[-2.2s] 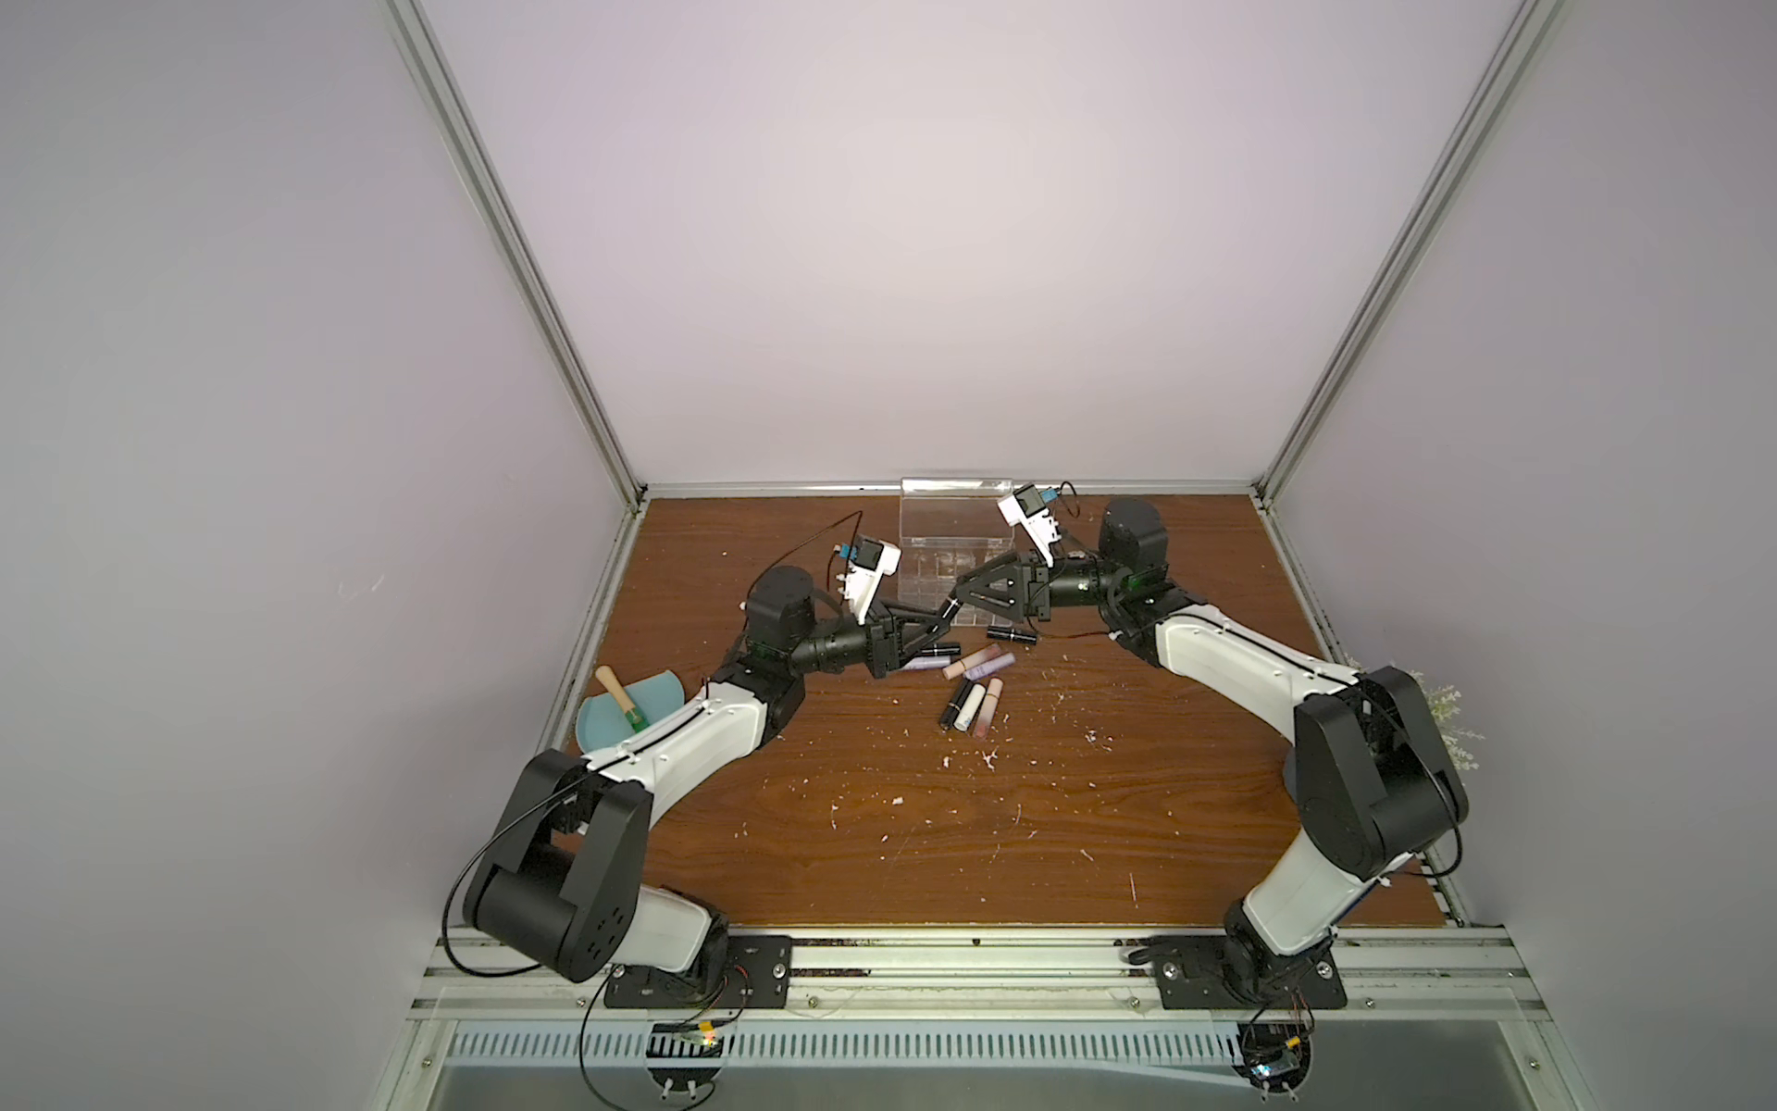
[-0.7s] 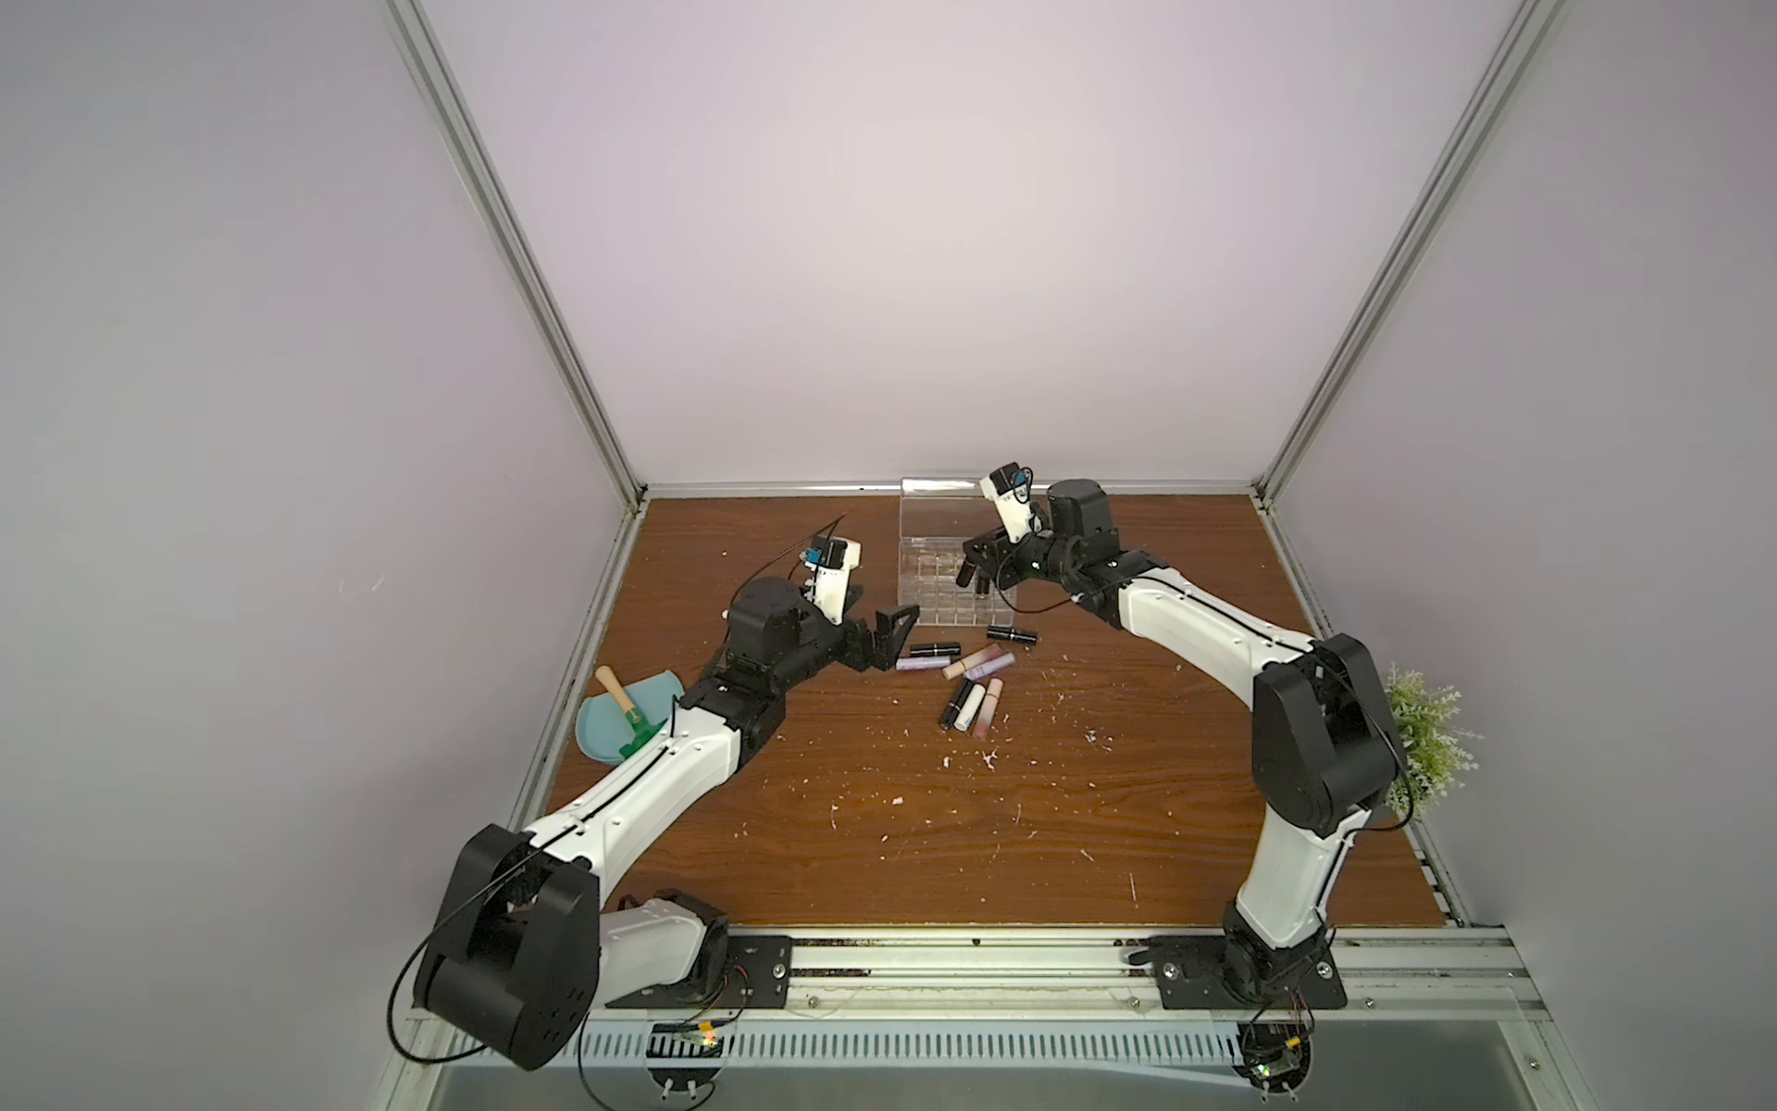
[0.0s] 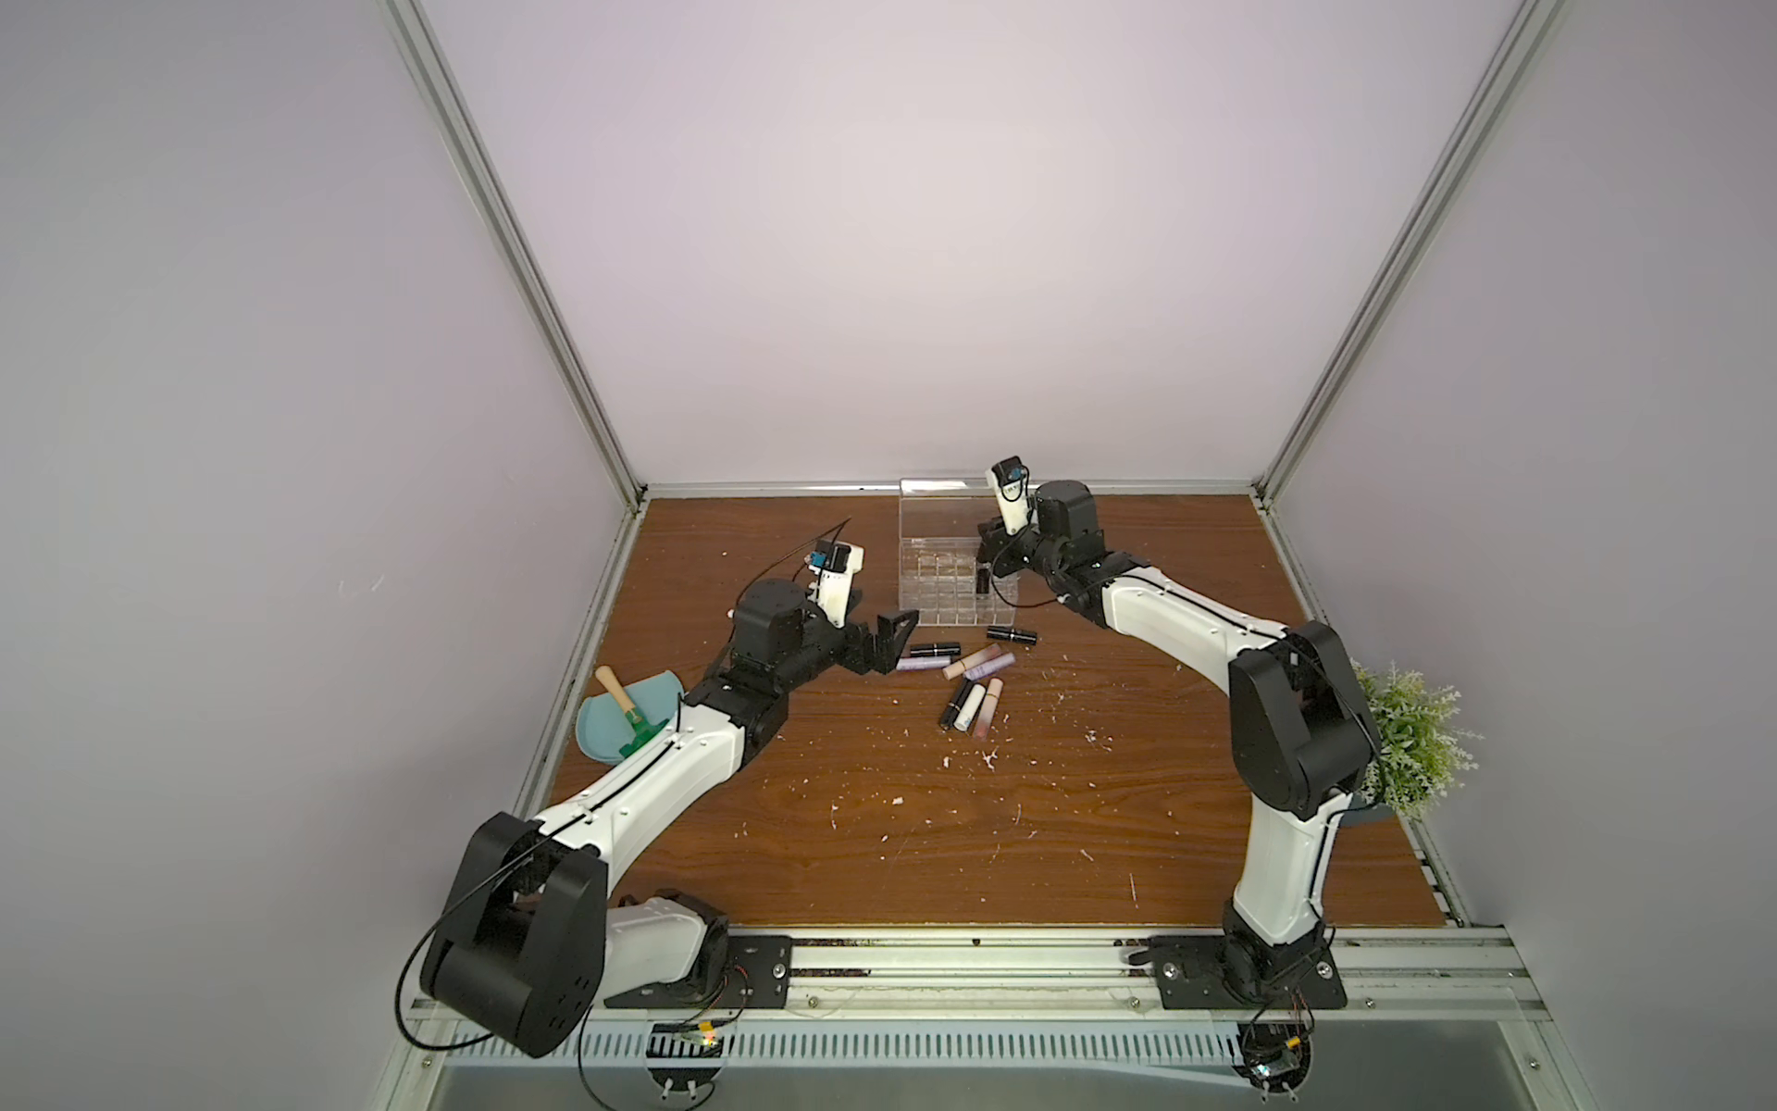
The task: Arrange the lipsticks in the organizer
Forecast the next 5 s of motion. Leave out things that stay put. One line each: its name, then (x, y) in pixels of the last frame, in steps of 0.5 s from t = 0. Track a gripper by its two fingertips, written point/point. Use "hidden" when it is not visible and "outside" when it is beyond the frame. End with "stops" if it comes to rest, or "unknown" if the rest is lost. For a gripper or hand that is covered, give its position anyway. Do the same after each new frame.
left gripper: (888, 617)/(919, 614) (888, 617)/(919, 614) (891, 619)/(922, 617) (910, 628)/(940, 632) (929, 637)/(957, 647) (940, 663)/(966, 674) (944, 679)/(969, 688) stops
right gripper: (983, 544)/(994, 550) (994, 542)/(1005, 550) (994, 542)/(1008, 558) (995, 549)/(1009, 565) (996, 557)/(1010, 571) (1032, 558)/(1044, 576) (1048, 558)/(1061, 578) stops

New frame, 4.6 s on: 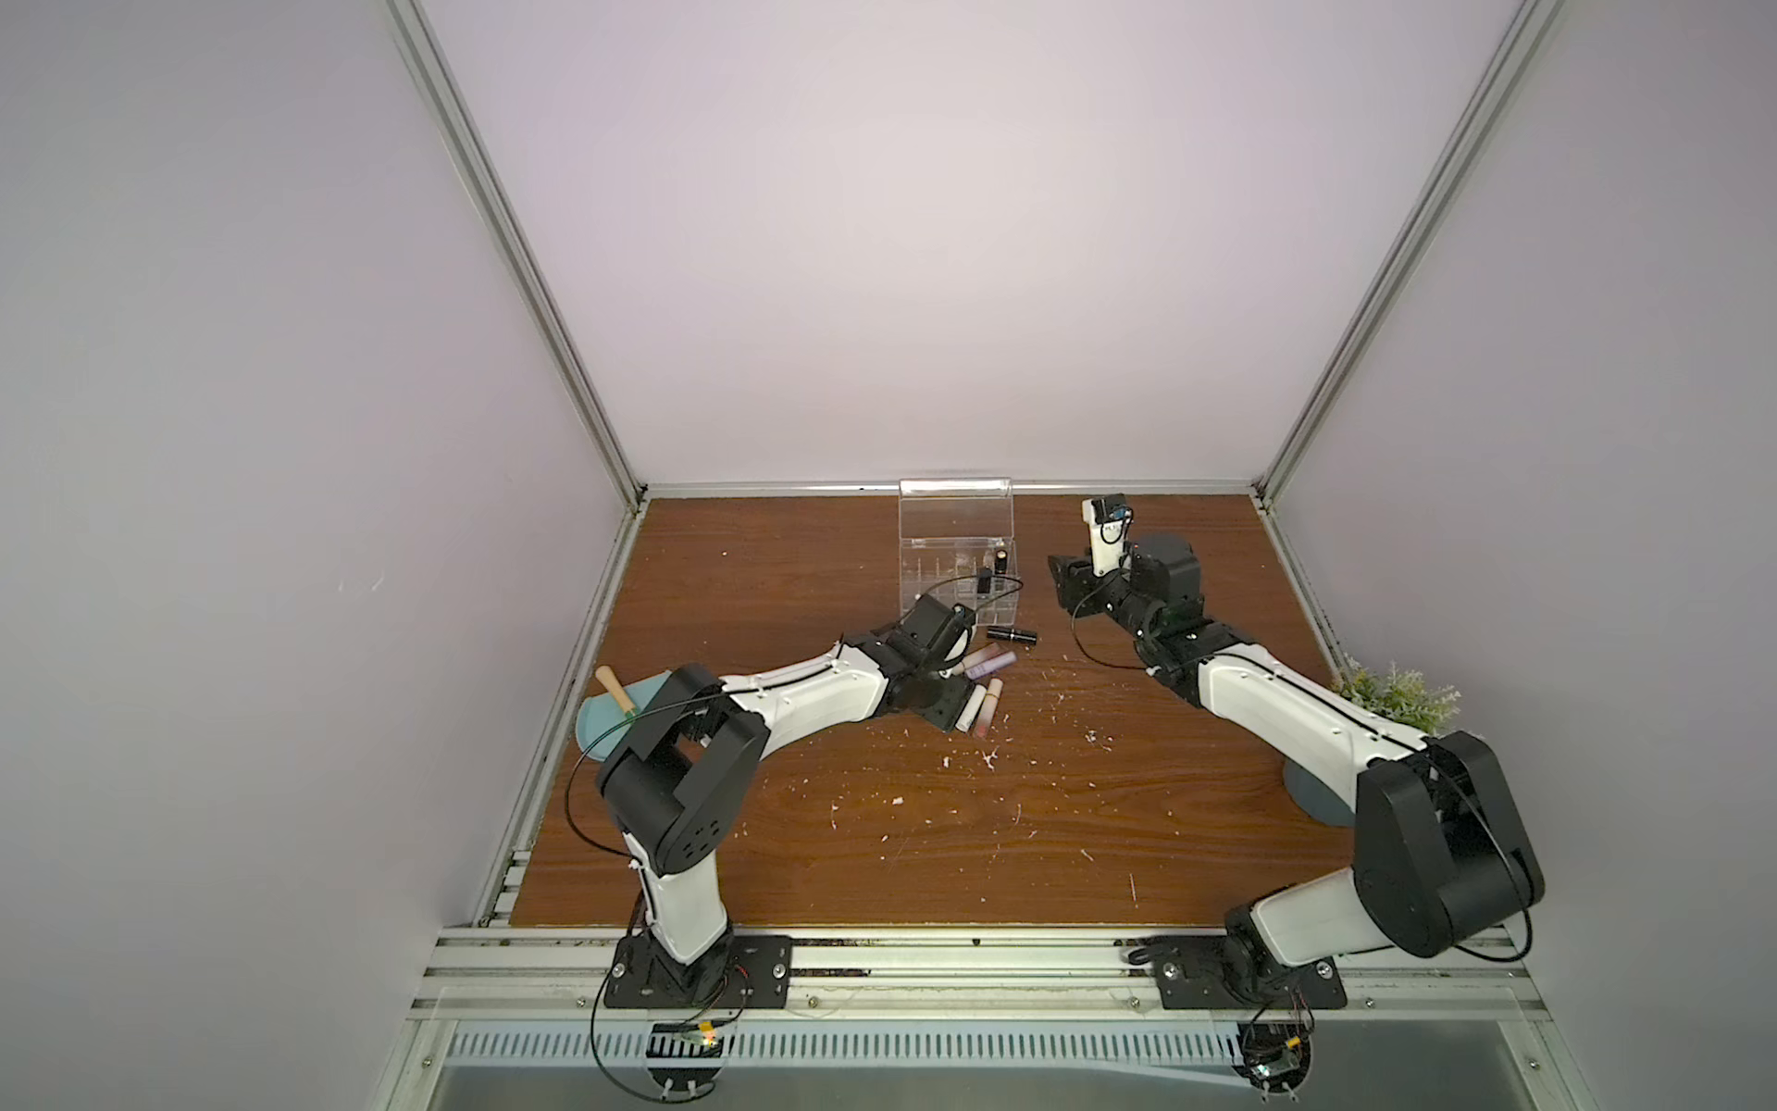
black lipstick: (952, 703) (952, 703) (952, 703) (952, 702) (954, 693) (961, 658) (951, 641) (940, 623) stops
left gripper: (947, 689)/(975, 694) (947, 693)/(971, 698) (947, 698)/(965, 703) (947, 699)/(961, 705) (947, 691)/(961, 697) (950, 661)/(963, 667) (941, 646)/(955, 650) (932, 631)/(946, 634) stops
right gripper: (1047, 558)/(1061, 578) (1049, 558)/(1061, 578) (1049, 558)/(1063, 578) (1050, 558)/(1063, 578) (1048, 557)/(1060, 577) (1027, 550)/(1044, 572) (992, 570)/(1004, 594) (957, 590)/(963, 615) (947, 592)/(952, 614) (947, 594)/(952, 605) (946, 590)/(952, 598)

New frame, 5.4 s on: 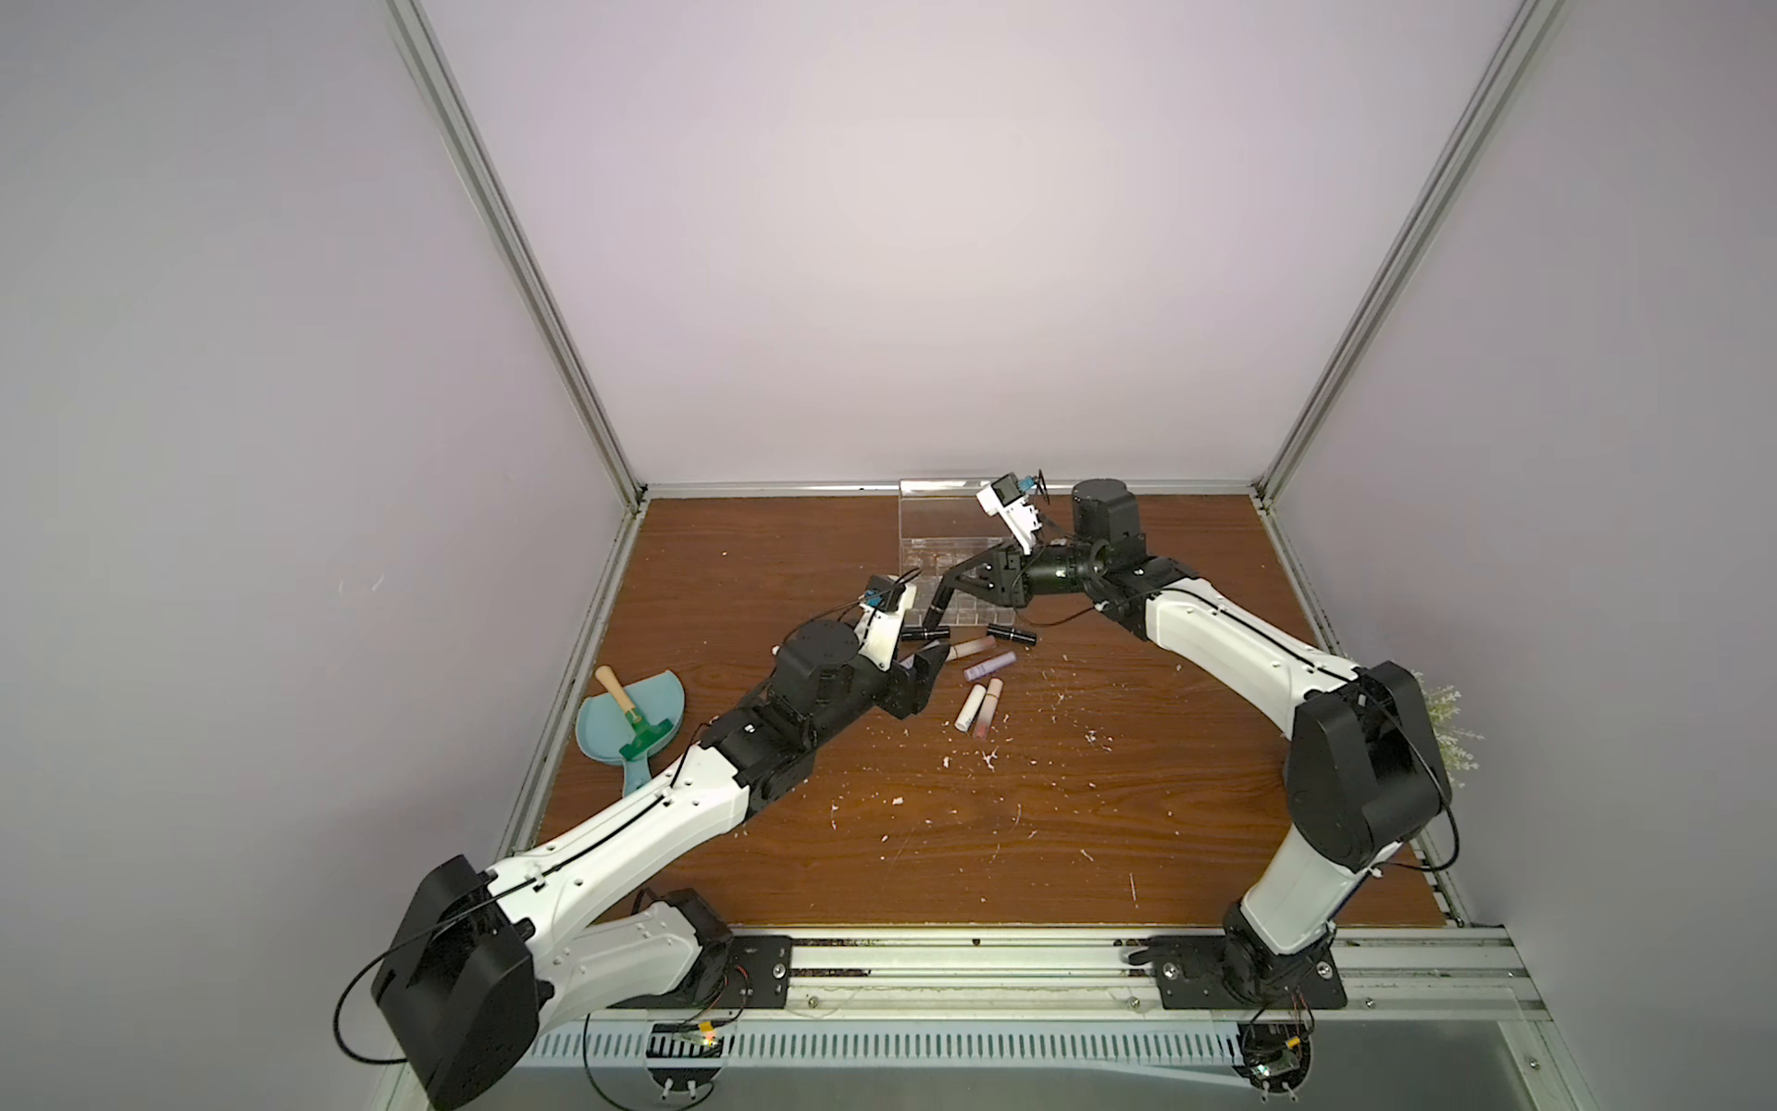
black lipstick: (938, 597) (977, 569) stops
left gripper: (911, 636)/(947, 647) (883, 655)/(916, 661) (882, 653)/(914, 655) (880, 653)/(914, 655) (880, 653)/(914, 656) (885, 653)/(918, 660) (920, 664)/(950, 675) (945, 697)/(969, 710) (958, 698)/(983, 709) stops
right gripper: (944, 572)/(952, 580) (977, 547)/(986, 558) (983, 540)/(992, 550) (983, 539)/(994, 547) (980, 540)/(992, 549) (980, 549)/(994, 560) (989, 560)/(1005, 575) (1058, 573)/(1072, 592) stops

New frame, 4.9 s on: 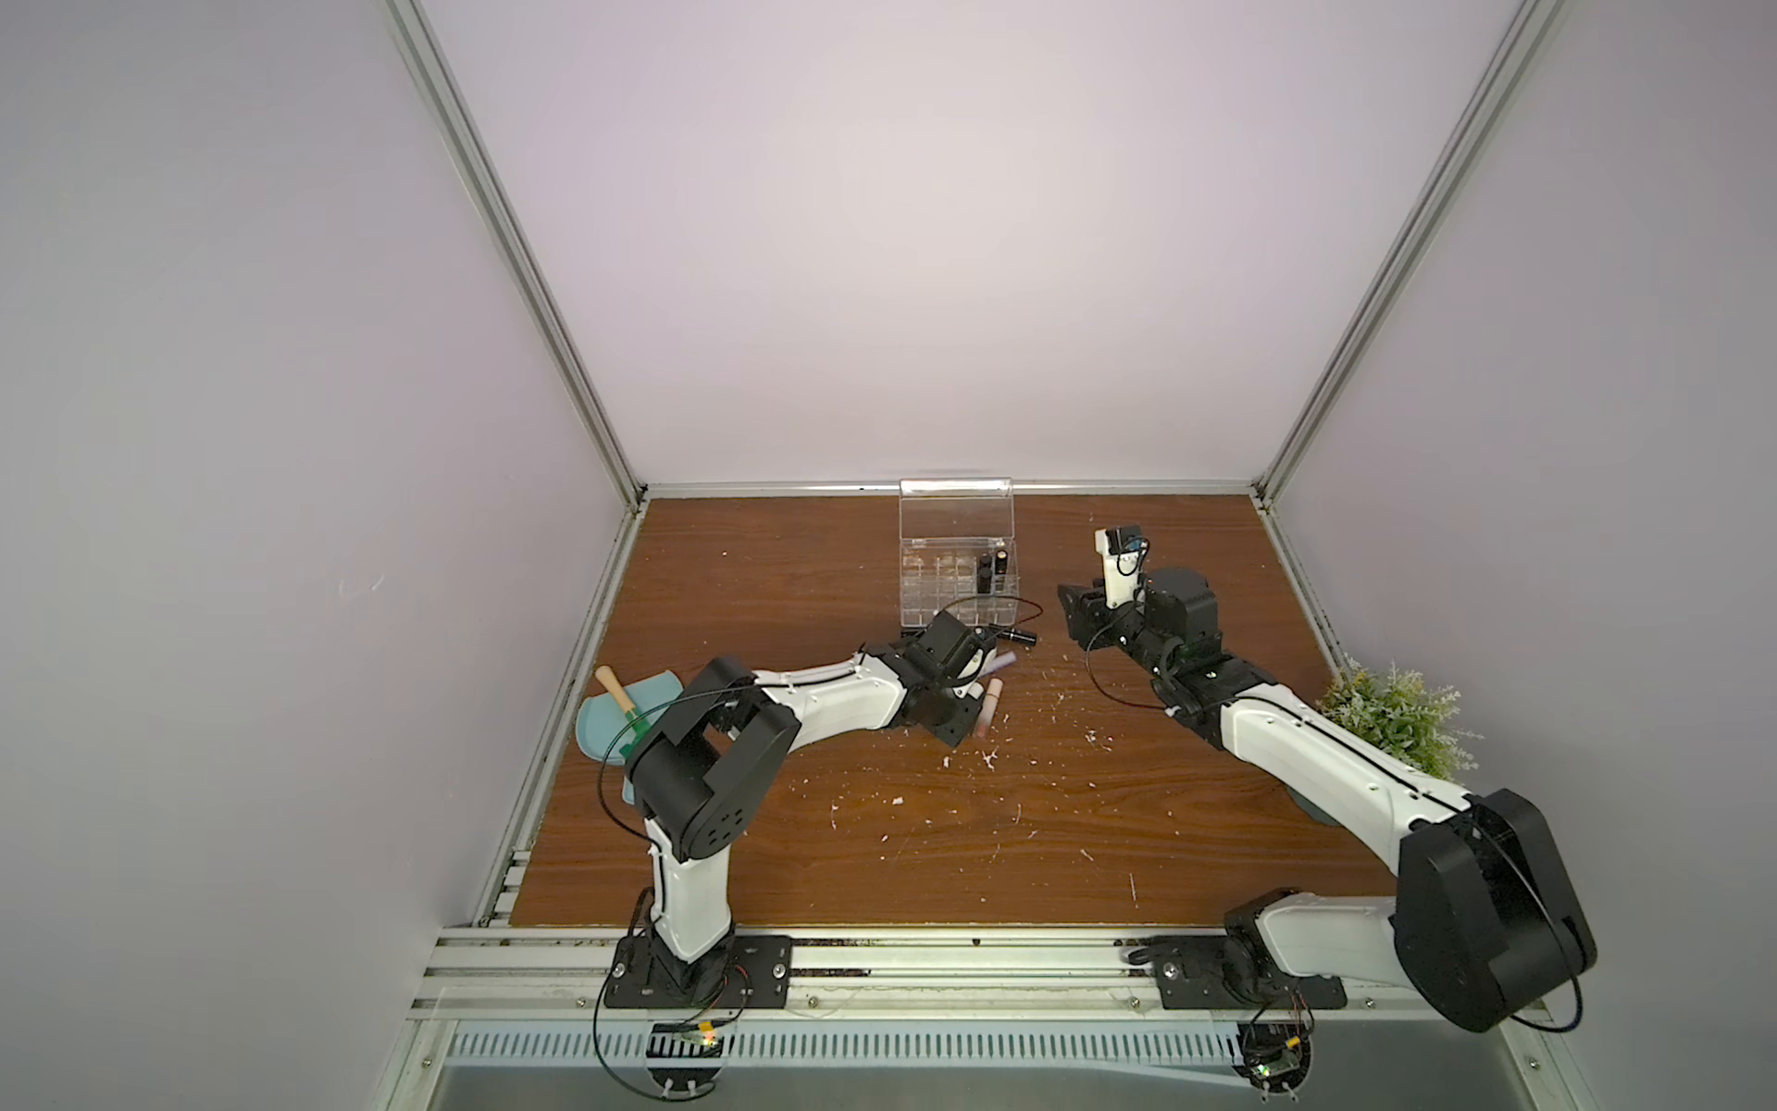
white lipstick: (969, 708) (969, 706) (966, 687) (963, 663) (961, 644) (961, 642) (958, 639) (947, 575) hidden hidden hidden
left gripper: (958, 703)/(980, 711) (963, 703)/(980, 709) (959, 687)/(975, 694) (954, 668)/(969, 676) (950, 653)/(963, 661) (950, 650)/(963, 658) (938, 647)/(975, 661) (919, 660)/(953, 674) (901, 656)/(934, 663) stops
right gripper: (1058, 586)/(1072, 605) (1058, 586)/(1072, 605) (1032, 595)/(1044, 617) (1000, 607)/(1010, 630) (966, 617)/(975, 642) (966, 622)/(972, 636) (961, 622)/(966, 633) (953, 552)/(962, 563) stops

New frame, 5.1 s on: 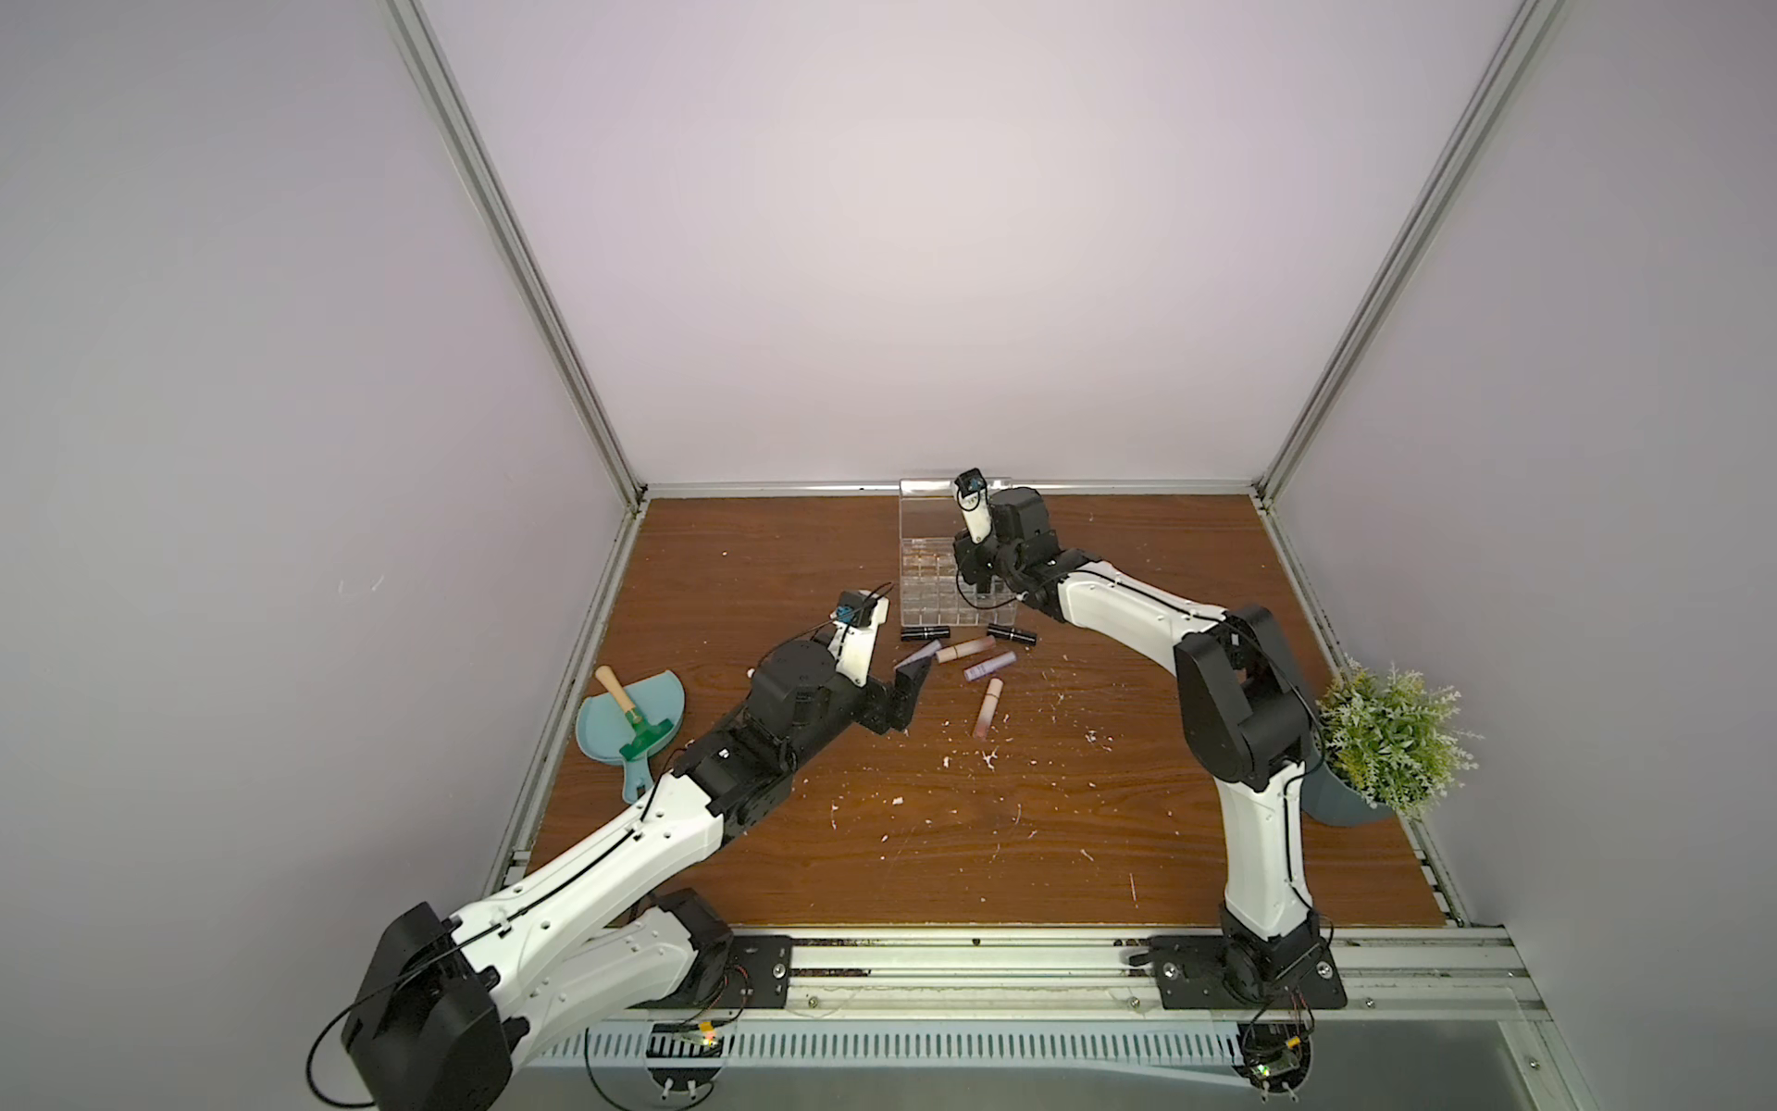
pink lipstick: (989, 708) (989, 708) (989, 708) (989, 708) (989, 708) hidden hidden (996, 666) (963, 639) stops
left gripper: (897, 655)/(930, 661) (900, 657)/(933, 663) (925, 671)/(955, 683) (955, 695)/(982, 708) (974, 707)/(1000, 717) (978, 709)/(1003, 715) (986, 702)/(1003, 708) (982, 675)/(996, 682) (949, 656)/(963, 662) stops
right gripper: (955, 550)/(969, 561) (953, 557)/(973, 569) (969, 570)/(988, 582) (1026, 571)/(1039, 588) (1053, 571)/(1064, 590) (1057, 568)/(1068, 588) (1060, 566)/(1072, 586) (1038, 568)/(1052, 587) (991, 581)/(1004, 598) (966, 598)/(977, 622) (960, 603)/(969, 618)

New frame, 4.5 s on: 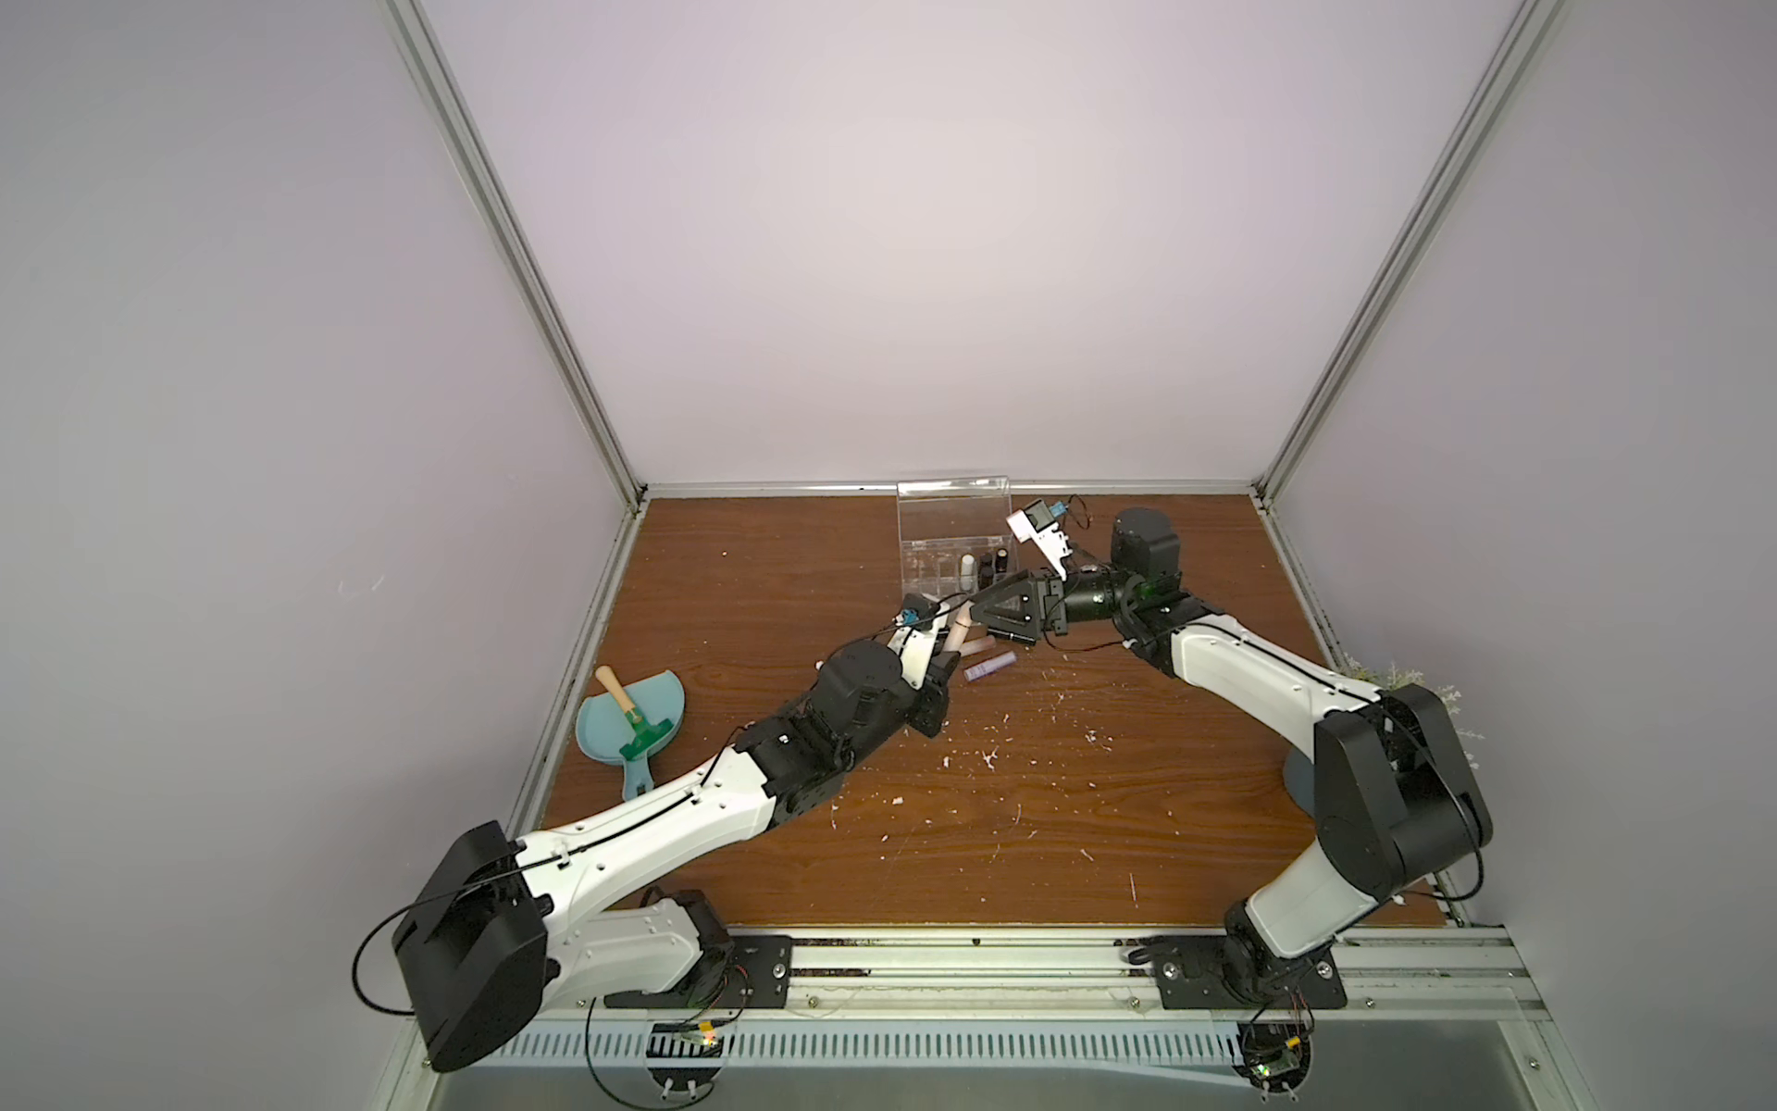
pink lipstick: (955, 633) (955, 633) (952, 633) (960, 591) (961, 575) (959, 570) hidden hidden (947, 564) stops
left gripper: (941, 650)/(955, 655) (941, 650)/(955, 655) (935, 650)/(963, 660) (922, 654)/(957, 666) (895, 660)/(928, 667) (886, 661)/(920, 667) (886, 661)/(919, 667) (892, 665)/(925, 671) (908, 667)/(940, 674) (899, 657)/(926, 665) (913, 650)/(940, 661)
right gripper: (966, 597)/(977, 622) (961, 603)/(970, 618) (956, 605)/(965, 615) (961, 567)/(972, 577) (957, 553)/(968, 562) (953, 539)/(964, 550) (946, 540)/(957, 549) (942, 542)/(955, 552) (943, 556)/(961, 569) (984, 578)/(1000, 593) (1009, 587)/(1024, 607)

